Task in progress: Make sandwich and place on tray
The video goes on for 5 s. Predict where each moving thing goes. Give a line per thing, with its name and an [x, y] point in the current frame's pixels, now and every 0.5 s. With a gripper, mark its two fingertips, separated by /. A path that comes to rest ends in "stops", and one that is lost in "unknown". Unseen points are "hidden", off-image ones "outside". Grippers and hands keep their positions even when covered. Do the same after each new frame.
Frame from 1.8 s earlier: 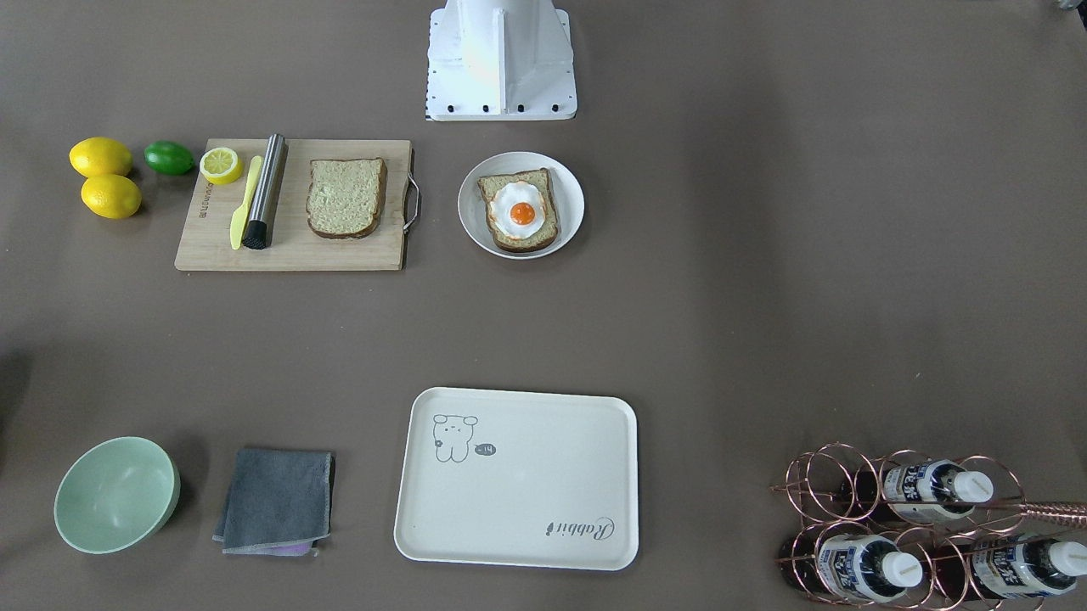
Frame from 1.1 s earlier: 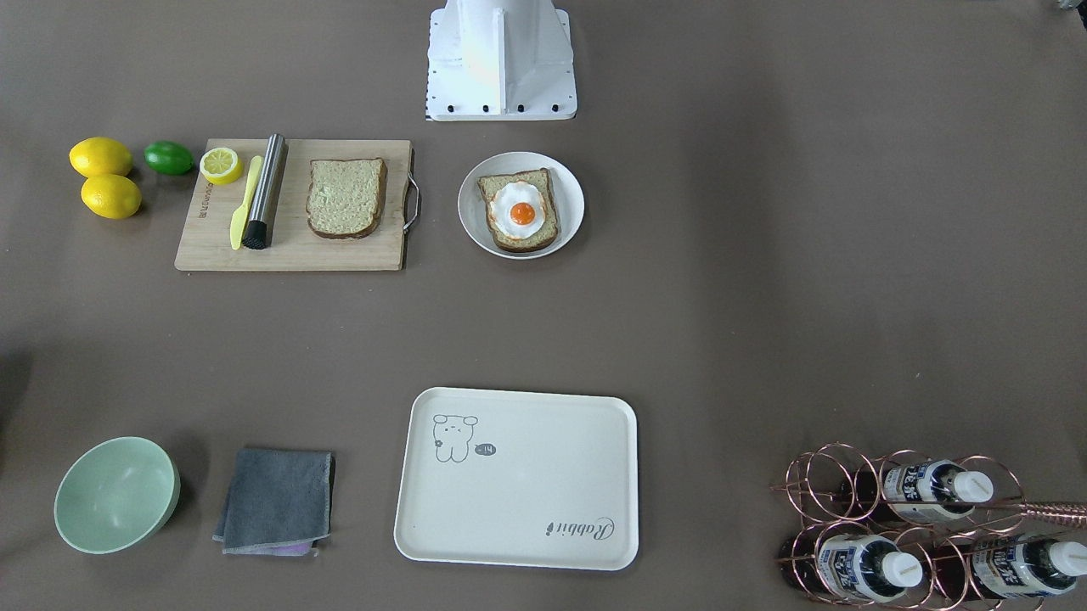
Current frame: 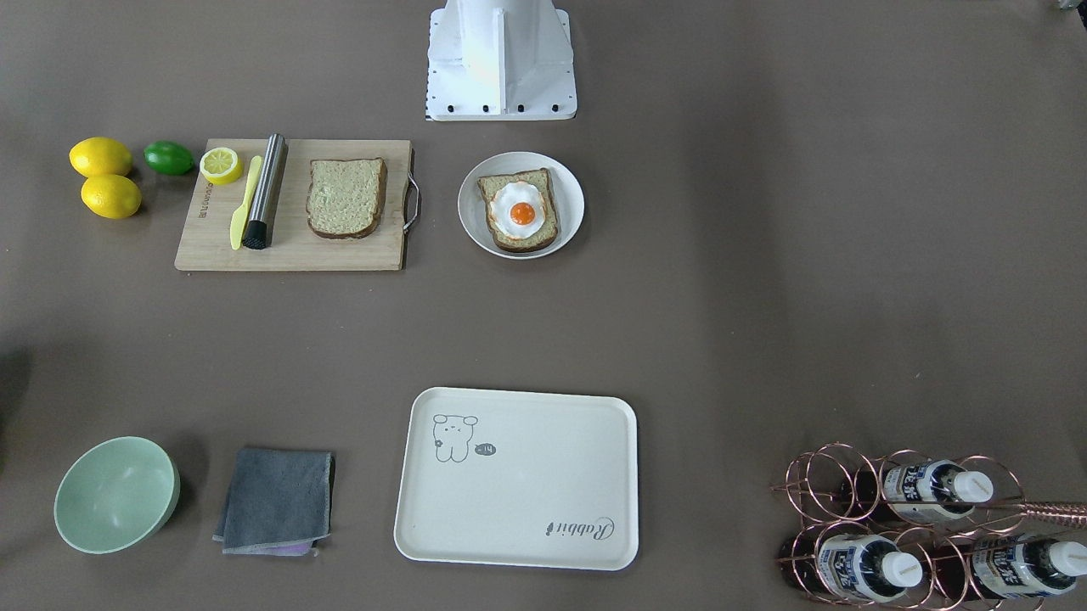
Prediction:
plain bread slice: [346, 199] [346, 199] [346, 199] [346, 199] [346, 199] [346, 199] [346, 199] [347, 199] [350, 200] [378, 198] [429, 194]
robot's right gripper: outside [23, 207]/outside [203, 206]/[149, 217] [310, 203]/[257, 209] [339, 194]/[292, 199] [345, 189]/[304, 193] [339, 191]/[301, 194] [333, 194]/[305, 197] [325, 196]/[316, 197] [339, 190]/[335, 191] [386, 183]/[383, 184]

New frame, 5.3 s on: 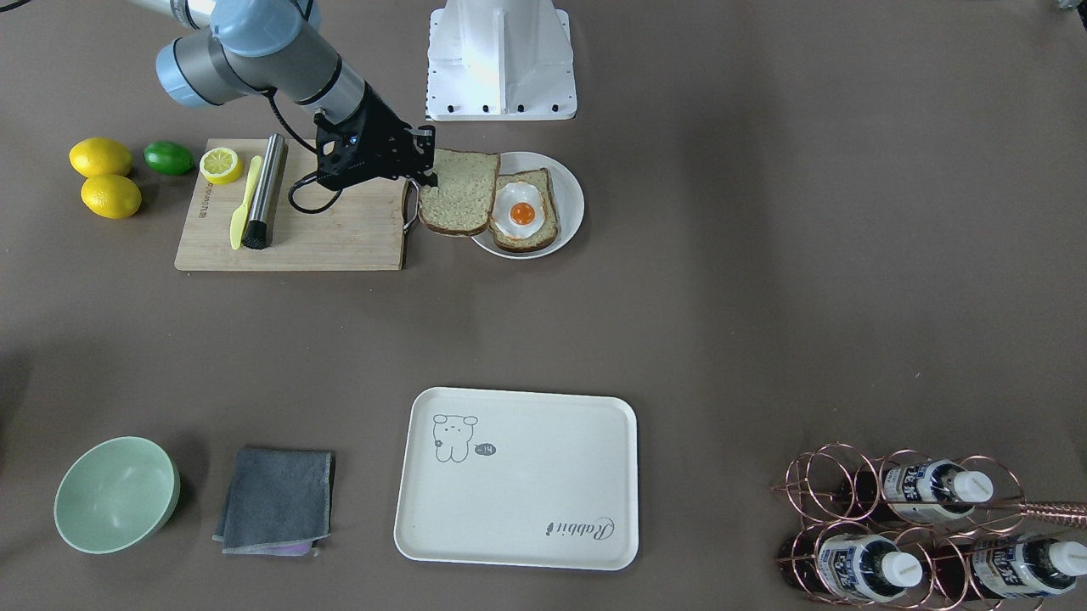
plain bread slice: [459, 192] [503, 185] [512, 190] [521, 195] stops
robot's left gripper: outside outside outside outside outside outside [1085, 156]/[1024, 150] [893, 180]/[839, 176] [735, 177]/[682, 173] [640, 190]/[589, 188] [612, 203]/[568, 202]
robot's right gripper: [434, 185]/[431, 186] [494, 180]/[491, 182] [499, 187]/[496, 188] [495, 194]/[492, 195] [504, 190]/[483, 200] [483, 192]/[431, 211] [390, 209]/[332, 225] [239, 225]/[177, 242] [75, 218]/[5, 234] outside outside

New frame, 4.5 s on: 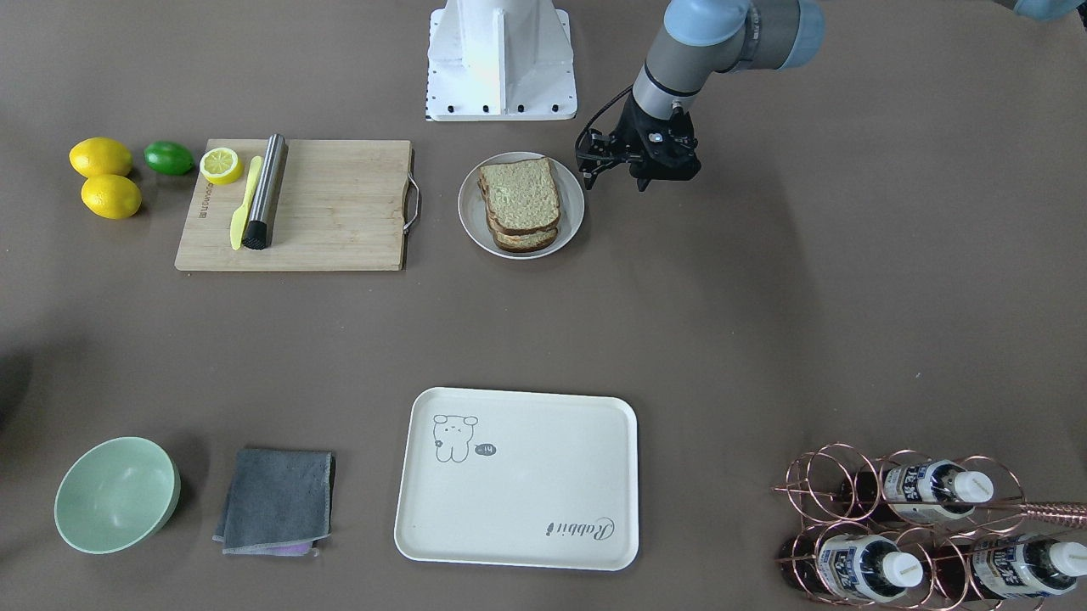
plain bread slice: [521, 195] [521, 195] [521, 195] [520, 196] [518, 201] [517, 215] [524, 275] [531, 334] [534, 385] [530, 425] [527, 455]
white round plate: [521, 205] [521, 205] [521, 205] [520, 205] [519, 211] [519, 227] [527, 285] [534, 344] [537, 393] [535, 432] [532, 462]
bread slice with fried egg: [518, 210] [518, 210] [518, 210] [518, 210] [517, 216] [518, 232] [525, 291] [533, 350] [535, 400] [532, 438] [529, 467]
robot's left gripper: [635, 192]/[585, 190] [610, 203]/[568, 202] [596, 208]/[563, 206] [586, 209]/[562, 207] [573, 208]/[572, 208] [578, 216]/[576, 216] [585, 247]/[583, 247] [612, 327]/[610, 327] [604, 404]/[603, 403] [604, 444]/[603, 444] [608, 462]/[606, 462]

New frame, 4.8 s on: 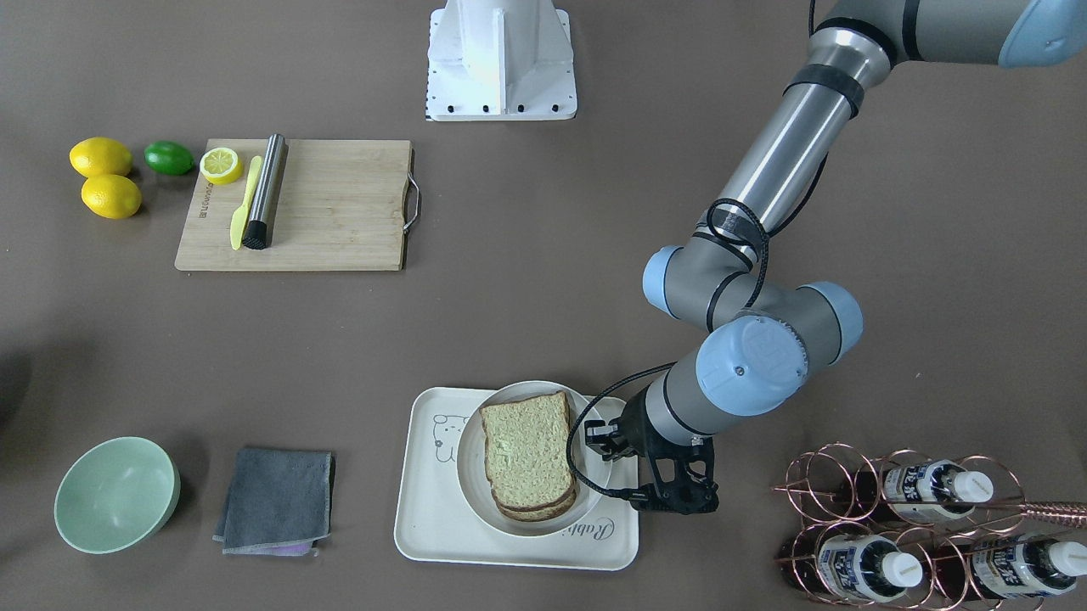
plain bread slice: [528, 451] [523, 463] [519, 474] stops
white round plate: [533, 458] [529, 470] [525, 482] stops
bread slice with fried egg: [530, 463] [526, 475] [522, 486] stops
robot's left gripper: [606, 457]/[604, 457] [607, 472]/[605, 472] [600, 476]/[598, 476] [597, 474]/[587, 474] [645, 448]/[588, 447] [752, 350]/[691, 343] [935, 252]/[867, 238] outside/[1016, 184] outside/[1061, 172] outside/[1072, 160] outside/[1076, 167]

